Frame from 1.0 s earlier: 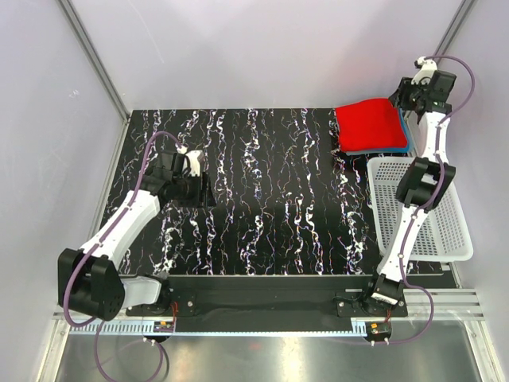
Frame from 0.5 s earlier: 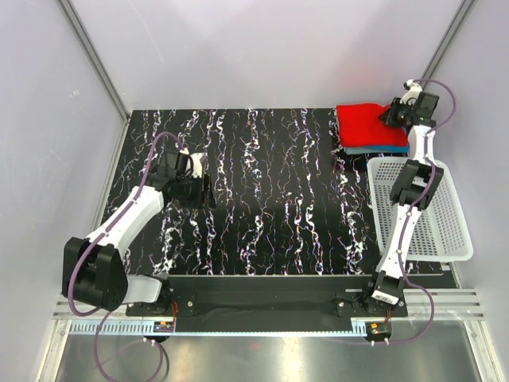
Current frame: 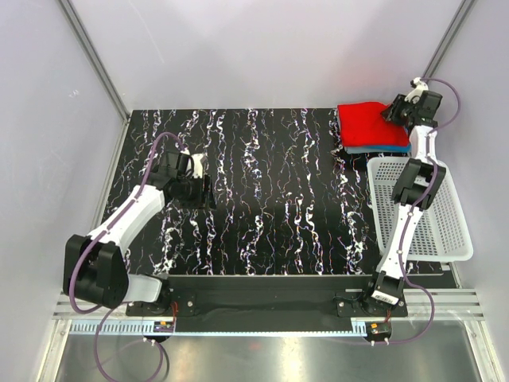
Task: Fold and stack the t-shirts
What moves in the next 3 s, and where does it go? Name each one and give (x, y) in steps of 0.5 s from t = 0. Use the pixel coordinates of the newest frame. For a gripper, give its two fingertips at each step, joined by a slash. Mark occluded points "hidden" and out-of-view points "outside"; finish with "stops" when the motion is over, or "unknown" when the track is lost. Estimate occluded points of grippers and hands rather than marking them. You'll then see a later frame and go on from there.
left gripper: (215, 208)/(208, 177) (215, 205)/(207, 175) (214, 203)/(206, 173) (214, 203)/(205, 172) (214, 198)/(202, 169) (219, 176)/(199, 186) (217, 183)/(195, 205)
right gripper: (381, 114)/(388, 121) (379, 106)/(392, 115) (369, 121)/(387, 129) (363, 136)/(383, 142) (372, 123)/(391, 131) (353, 148)/(376, 160) (348, 175)/(371, 191)

